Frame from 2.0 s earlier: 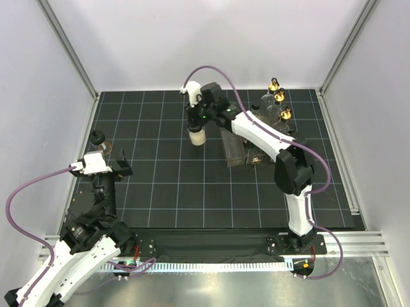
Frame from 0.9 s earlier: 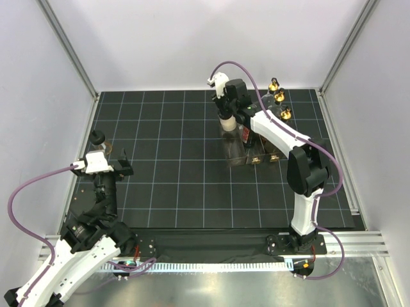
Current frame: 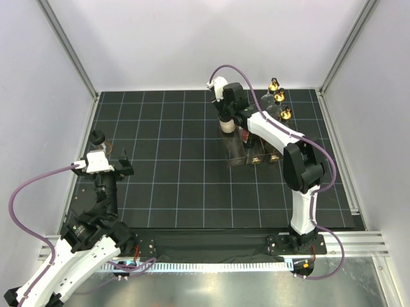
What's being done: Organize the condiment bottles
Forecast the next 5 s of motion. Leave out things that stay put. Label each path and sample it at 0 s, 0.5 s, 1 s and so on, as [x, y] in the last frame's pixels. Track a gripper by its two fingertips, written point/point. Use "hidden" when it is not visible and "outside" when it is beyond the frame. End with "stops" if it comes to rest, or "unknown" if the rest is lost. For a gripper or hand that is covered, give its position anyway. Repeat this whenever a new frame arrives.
robot's left gripper: [94, 152]/[124, 148] [95, 152]/[124, 148] [96, 151]/[126, 148] [107, 150]/[136, 149] [112, 148]/[140, 148] [110, 143]/[136, 141] [106, 147]/[129, 139] [99, 151]/[120, 139] [95, 148]/[115, 135] [91, 145]/[108, 132] [92, 139]/[102, 132]
robot's right gripper: [222, 111]/[226, 108] [219, 113]/[231, 105] [213, 115]/[226, 102] [217, 138]/[225, 116] [235, 158]/[243, 133] [240, 167]/[247, 143] [239, 169]/[246, 145] [240, 168]/[248, 144] stops

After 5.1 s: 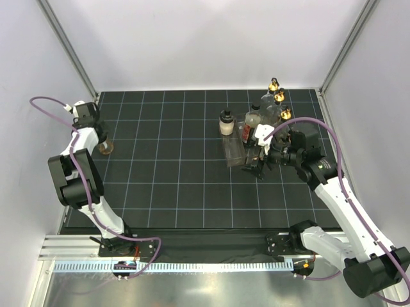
clear brownish jar with black cap: [102, 143] [128, 139] [173, 141] [198, 149] [210, 155] [219, 157] [229, 146] [233, 146] stops
robot's left gripper: [92, 139]/[103, 132] [119, 134]/[131, 128] [165, 133]/[178, 132] [191, 138]/[203, 141] [204, 144]/[215, 148] [214, 146]/[225, 152] [226, 134]/[237, 139] [229, 131]/[240, 136] [228, 135]/[239, 141] [225, 134]/[242, 141] [181, 115]/[204, 124]
robot's right gripper: [242, 167]/[250, 144] [244, 165]/[254, 142] [247, 163]/[257, 140] [248, 163]/[258, 140] [248, 162]/[259, 139] [249, 162]/[259, 139] [250, 161]/[261, 139] [250, 160]/[262, 138] [251, 160]/[262, 138] [253, 158]/[266, 137] [261, 153]/[277, 132]

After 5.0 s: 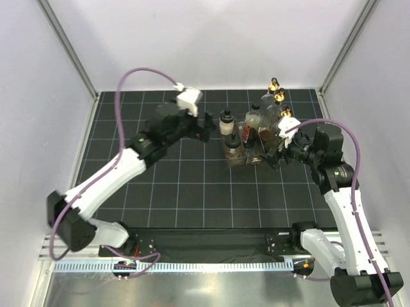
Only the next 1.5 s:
robot's left gripper: [193, 116]/[215, 126] [125, 136]/[151, 137] [120, 148]/[146, 148] [120, 148]/[146, 148]
robot's right gripper: [260, 154]/[275, 133] [281, 140]/[307, 129] [304, 135]/[333, 135] [318, 134]/[346, 143]

